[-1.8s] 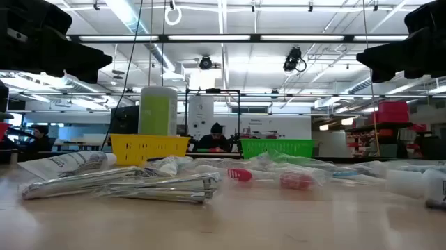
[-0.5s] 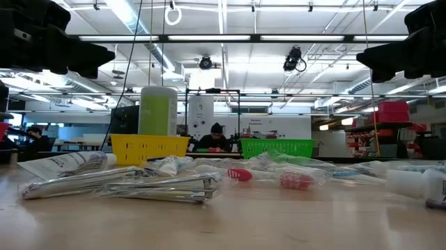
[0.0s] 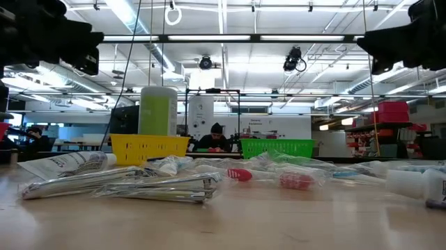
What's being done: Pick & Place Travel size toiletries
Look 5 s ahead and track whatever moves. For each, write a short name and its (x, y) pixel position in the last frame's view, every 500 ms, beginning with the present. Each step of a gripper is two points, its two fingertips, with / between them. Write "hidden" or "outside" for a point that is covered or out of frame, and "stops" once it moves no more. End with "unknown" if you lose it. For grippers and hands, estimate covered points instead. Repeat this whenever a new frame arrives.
dark blue razor: (138, 165) (138, 165) (138, 165) (138, 165) (138, 165) (138, 165) (138, 165) (135, 152) (95, 95) (42, 44) hidden
robot's left gripper: (104, 38)/(92, 30) (116, 9)/outside (158, 10)/(154, 1) (169, 65)/(168, 54) (155, 108)/(160, 101) (152, 148)/(164, 144) (147, 172)/(159, 171) (151, 169)/(154, 169) (115, 83)/(118, 83) outside outside
robot's right gripper: (364, 36)/(357, 41) outside/(365, 4) outside (277, 31)/(279, 35) (248, 67)/(255, 69) (251, 71)/(259, 72) (255, 74)/(262, 75) (255, 75)/(262, 76) (256, 79)/(262, 79) stops

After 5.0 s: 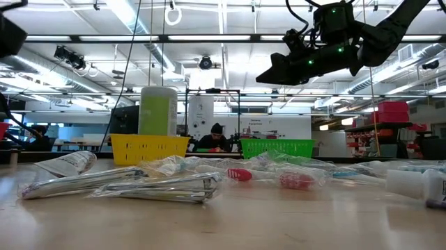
clear bag of foil packets: (82, 183) (82, 183) (82, 183) (82, 183) (86, 182) (92, 180) (99, 179) (125, 122) (144, 112) (147, 144) (146, 151)
robot's left gripper: outside outside (10, 68)/(21, 61) (153, 46)/(156, 36) (132, 132)/(128, 117) (111, 166)/(99, 163) (100, 195)/(92, 200) (131, 99)/(132, 99) (145, 109)/(147, 111) (142, 148)/(144, 150) (143, 150)/(146, 153)
robot's right gripper: (256, 79)/(262, 80) (256, 81)/(262, 81) (256, 81)/(262, 81) (256, 81)/(262, 81) (253, 79)/(257, 80) (251, 83)/(256, 88) (249, 80)/(253, 89) (249, 81)/(254, 90) (249, 81)/(253, 89) (250, 83)/(254, 91) (250, 86)/(255, 94)

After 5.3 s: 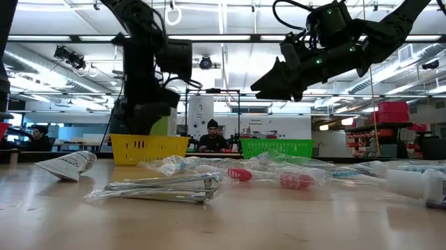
small white tube: (262, 163) (262, 163) (262, 163) (262, 163) (262, 163) (262, 163) (261, 138) (260, 112) (261, 99) (268, 137) (269, 149)
robot's left gripper: (137, 145)/(141, 148) (152, 60)/(155, 57) (160, 57)/(162, 52) (162, 86)/(163, 84) (178, 58)/(178, 56) (178, 58)/(178, 56) (176, 60)/(177, 58) stops
robot's right gripper: (251, 88)/(256, 96) (250, 84)/(254, 92) (248, 78)/(251, 84) (248, 72)/(247, 77) (250, 99)/(243, 99) (265, 166)/(254, 157) (264, 172)/(259, 169) (242, 118)/(240, 118) (258, 110)/(259, 110) (262, 140)/(263, 140) (263, 145)/(265, 144)

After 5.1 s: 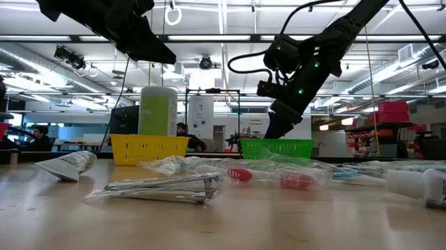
wrapped green toothbrush: (411, 169) (411, 169) (411, 169) (411, 169) (411, 169) (412, 148) (415, 96) (426, 58) (440, 47) hidden hidden
robot's left gripper: (176, 62)/(176, 59) (176, 61)/(175, 58) (177, 60)/(176, 59) (183, 46)/(182, 44) (186, 51)/(183, 46) (188, 59)/(186, 55) (188, 60)/(186, 55) (187, 61)/(185, 56) (187, 63)/(187, 61) (189, 59)/(190, 57) (190, 57)/(190, 56)
robot's right gripper: (263, 145)/(265, 143) (250, 124)/(253, 122) (284, 99)/(283, 110) (413, 133)/(425, 135) (428, 181)/(444, 179) (430, 184)/(434, 183) (411, 113)/(413, 113) outside outside outside outside

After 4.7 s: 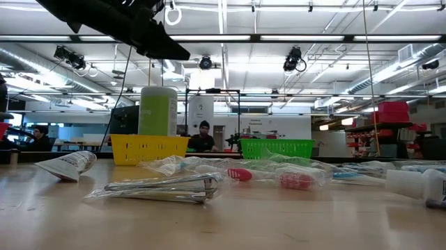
dark blue razor: (348, 168) (348, 168) (348, 168) (348, 168) (348, 168) (348, 168) (348, 168) (348, 168) (348, 168) (349, 168) (327, 135)
robot's left gripper: (189, 58)/(190, 56) (190, 57)/(191, 55) (192, 51)/(193, 48) (192, 39)/(188, 29) (202, 58)/(198, 47) (205, 60)/(202, 51) stops
robot's right gripper: outside outside (406, 41)/(420, 55) (323, 53)/(335, 53) (323, 111)/(327, 111) (338, 149)/(352, 156) (329, 158)/(343, 168) (325, 144)/(337, 153) (330, 167)/(345, 174) (337, 175)/(343, 177) (316, 145)/(319, 147)

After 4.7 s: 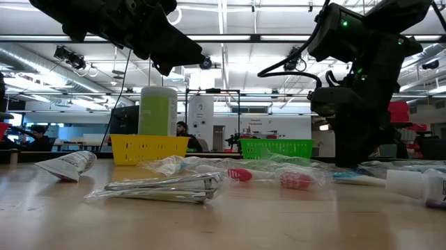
dark blue razor: (350, 168) (312, 114) (273, 59) (247, 31) (239, 42) (232, 58) (188, 49) (99, 43) hidden hidden hidden
robot's left gripper: (204, 60)/(201, 52) (205, 58)/(202, 50) (218, 25)/(218, 13) (233, 36)/(236, 24) (245, 44)/(249, 35) (245, 54)/(246, 52) (220, 55)/(221, 52) (113, 64)/(115, 59) outside outside outside
robot's right gripper: (337, 173)/(341, 175) (296, 109)/(298, 112) (246, 4)/(246, 8) (234, 18)/(233, 22) (225, 20)/(225, 24) (226, 38)/(226, 44) (225, 42)/(227, 55) (226, 47)/(229, 62) (226, 45)/(229, 57) stops

